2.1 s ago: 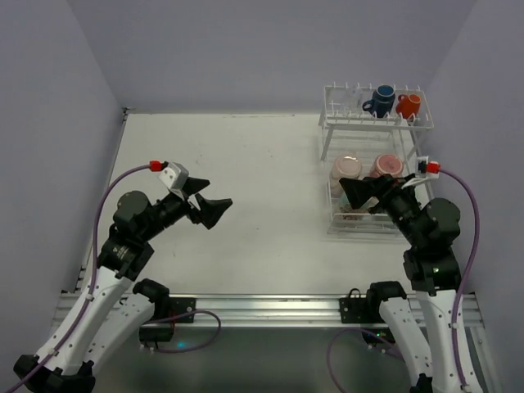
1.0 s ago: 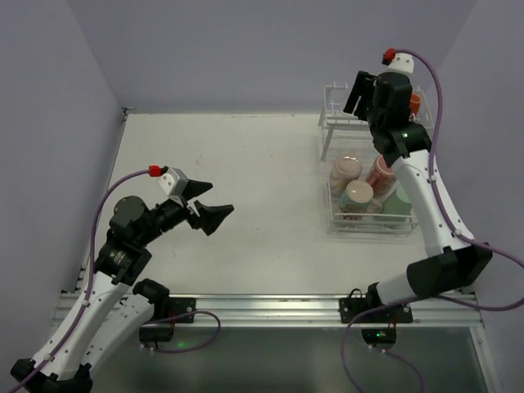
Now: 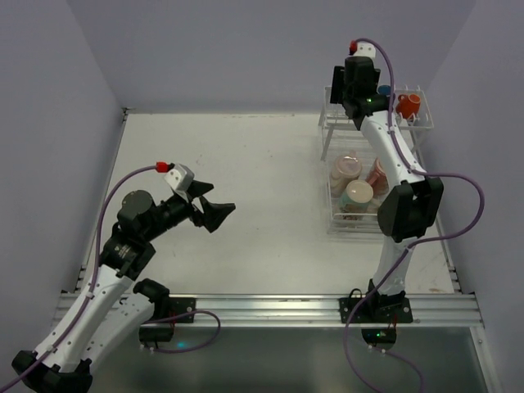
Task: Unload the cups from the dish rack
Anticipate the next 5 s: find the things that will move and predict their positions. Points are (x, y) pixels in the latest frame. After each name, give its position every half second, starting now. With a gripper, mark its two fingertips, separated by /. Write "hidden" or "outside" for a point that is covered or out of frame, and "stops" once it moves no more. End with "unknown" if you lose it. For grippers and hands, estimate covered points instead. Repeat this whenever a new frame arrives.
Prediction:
clear glass: hidden hidden (321, 143) (296, 185) (290, 186) (281, 187) (271, 179) (259, 175) (213, 161) hidden (178, 183)
robot's left gripper: (214, 186)/(234, 205) (214, 183)/(235, 199) (234, 180)/(244, 192) (254, 185)/(258, 191) (276, 195)/(279, 199) (279, 190)/(281, 192) (272, 189)/(272, 189) (263, 181)/(264, 181) (218, 158)/(219, 158) (194, 173)/(194, 173) (184, 184)/(186, 184)
robot's right gripper: (342, 93)/(364, 95) (345, 83)/(363, 84) (321, 136)/(334, 136) (299, 176)/(304, 177) (291, 176)/(296, 178) (284, 180)/(287, 182) (280, 183)/(283, 185) (279, 186)/(285, 189) (292, 196)/(304, 198) (293, 209)/(309, 208) (290, 213)/(307, 211)

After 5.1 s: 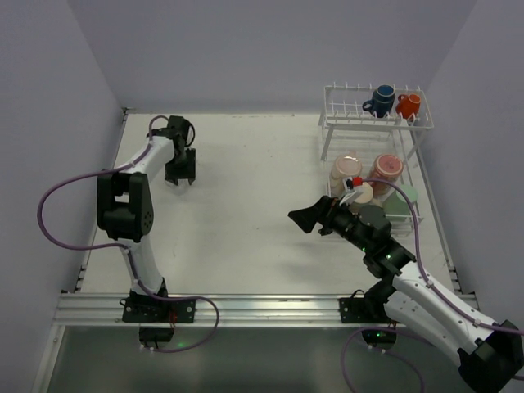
dark blue mug: (381, 102) (381, 102) (381, 102) (381, 102) (381, 102) (381, 102) (378, 97) (331, 140) (284, 188) (274, 194) (271, 194)
robot's left gripper: (177, 184)/(190, 184) (167, 162)/(196, 161) (205, 172)/(228, 184) (223, 194)/(242, 214) (225, 196)/(244, 217) (224, 195)/(244, 215) (224, 195)/(244, 213) (241, 187)/(254, 202) (257, 192)/(260, 196) (256, 192)/(259, 194) (251, 195)/(256, 198)
robot's right gripper: (290, 213)/(307, 211) (294, 195)/(309, 193) (352, 112)/(384, 121) (369, 86)/(401, 94) (370, 91)/(401, 97) (374, 94)/(395, 98) (379, 82)/(402, 87) (333, 127)/(343, 132) (286, 183)/(286, 182) (273, 187)/(273, 186) (273, 186)/(276, 184)

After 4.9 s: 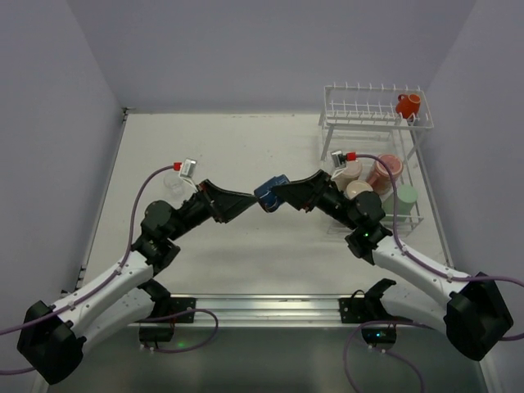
dark blue mug: (272, 193) (267, 196) (259, 196) (243, 177) (227, 170) (212, 182) (209, 188) stops
robot's left gripper: (252, 195)/(256, 198) (254, 197)/(258, 197) (253, 193)/(254, 193) (251, 182)/(252, 182) (230, 176)/(230, 176) (216, 181)/(216, 181) (215, 189)/(218, 190) (206, 174)/(229, 179) (223, 175)/(244, 195) (221, 203)/(238, 226) (224, 207)/(242, 230)
robot's right gripper: (273, 187)/(275, 185) (266, 189)/(270, 188) (261, 190)/(261, 189) (263, 194)/(266, 192) (287, 204)/(304, 202) (292, 212)/(311, 209) (293, 213)/(311, 209) (306, 199)/(320, 195) (372, 124)/(393, 132) (400, 92)/(428, 105) (399, 91)/(426, 100)

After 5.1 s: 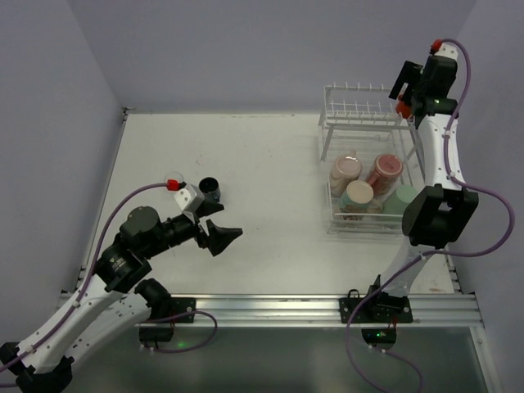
small orange cup: (409, 106) (406, 106) (404, 107) (403, 103) (393, 105) (361, 135) (328, 173) (320, 182) (317, 181) (305, 180) hidden
robot's left gripper: (224, 206)/(242, 230) (224, 205)/(242, 228) (223, 204)/(242, 226) (223, 203)/(242, 225) (225, 204)/(244, 225) (243, 197)/(258, 214) (303, 192)/(311, 203) (318, 187)/(328, 197) (321, 186)/(326, 191) (292, 184)/(294, 184) (265, 187)/(266, 188)
robot's right gripper: (398, 91)/(425, 99) (396, 97)/(420, 103) (398, 100)/(419, 104) (400, 95)/(419, 100) (392, 95)/(408, 103) (378, 99)/(387, 107) (323, 166)/(325, 171) (322, 172)/(321, 175) (317, 173)/(316, 176) (312, 184)/(316, 187) (311, 201)/(324, 204)

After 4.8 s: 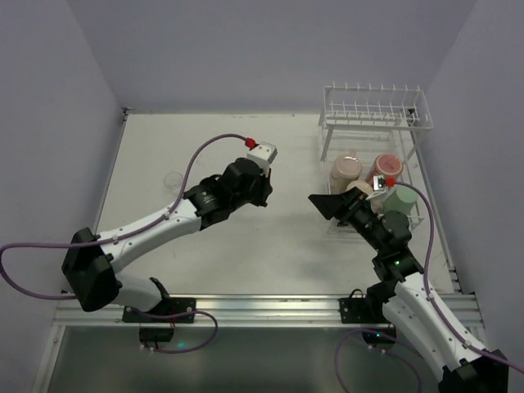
small orange cup: hidden (254, 193) (240, 194) (239, 192) (239, 192) (239, 192) (239, 192) (239, 192) (239, 192) hidden hidden
cream and teal patterned mug: (356, 201) (356, 201) (356, 201) (356, 201) (356, 201) (356, 201) (356, 201) (353, 199) (341, 189) (318, 191) (294, 195)
robot's left gripper: (269, 188)/(270, 189) (261, 197)/(262, 198) (247, 197)/(250, 199) (236, 183)/(258, 193) (234, 153)/(259, 168) (222, 182)/(246, 199) (222, 185)/(246, 202) (226, 186)/(248, 205) (260, 194)/(269, 213) (273, 201)/(281, 214) (278, 196)/(285, 205)
robot's right gripper: (310, 195)/(321, 199) (314, 203)/(330, 204) (315, 205)/(331, 204) (323, 196)/(342, 195) (341, 183)/(370, 189) (347, 193)/(378, 200) (344, 190)/(376, 194) (348, 188)/(374, 191) (353, 173)/(378, 178) (317, 175)/(327, 180) (308, 180)/(312, 185)

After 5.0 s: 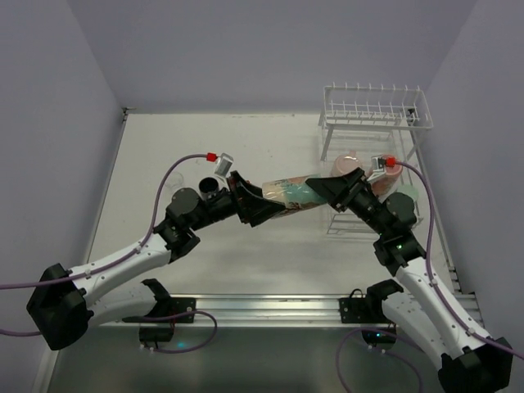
cream and teal patterned mug: (294, 195) (290, 187) (284, 176) (283, 176) (285, 177) stops
pale pink mug: (345, 174) (345, 174) (345, 174) (345, 174) (345, 174) (345, 174) (345, 174) (345, 174) (345, 174) (336, 177) (320, 182)
robot's left gripper: (278, 196)/(285, 205) (285, 190)/(286, 191) (289, 169)/(292, 170) (288, 182)/(291, 184) (288, 181)/(294, 186) (282, 162)/(303, 178) (262, 133)/(292, 149) (225, 184)/(251, 201) (224, 189)/(250, 207) (229, 190)/(253, 209) (260, 200)/(276, 215)
robot's right gripper: (308, 180)/(312, 185) (304, 176)/(310, 183) (335, 183)/(356, 190) (340, 190)/(362, 195) (341, 192)/(364, 196) (341, 190)/(367, 195) (338, 177)/(370, 182) (335, 169)/(365, 173) (331, 167)/(360, 169) (339, 167)/(368, 170) (329, 170)/(350, 176)

